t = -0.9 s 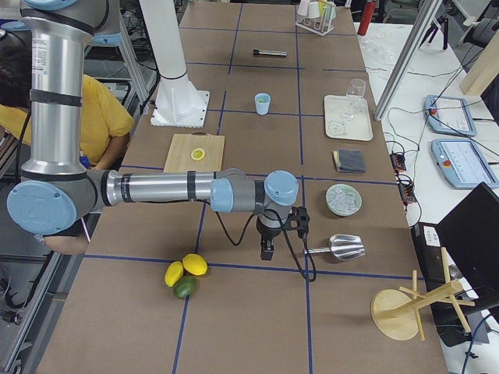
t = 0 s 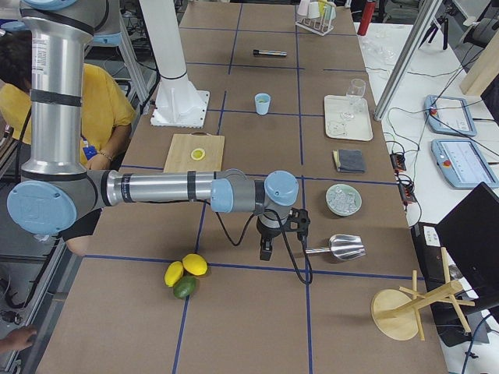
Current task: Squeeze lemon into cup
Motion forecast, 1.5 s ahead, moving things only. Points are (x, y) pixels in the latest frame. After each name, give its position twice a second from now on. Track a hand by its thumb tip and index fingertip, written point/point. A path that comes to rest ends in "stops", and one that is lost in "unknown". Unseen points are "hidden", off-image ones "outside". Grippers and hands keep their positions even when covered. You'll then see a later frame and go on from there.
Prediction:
human hand on the left: (32, 344)/(37, 330) (42, 288)/(44, 277) (43, 271)/(48, 263) (42, 260)/(52, 253)
human hand on the right: (86, 164)/(87, 172) (80, 166)/(82, 174) (77, 163)/(80, 172) (75, 160)/(79, 169)

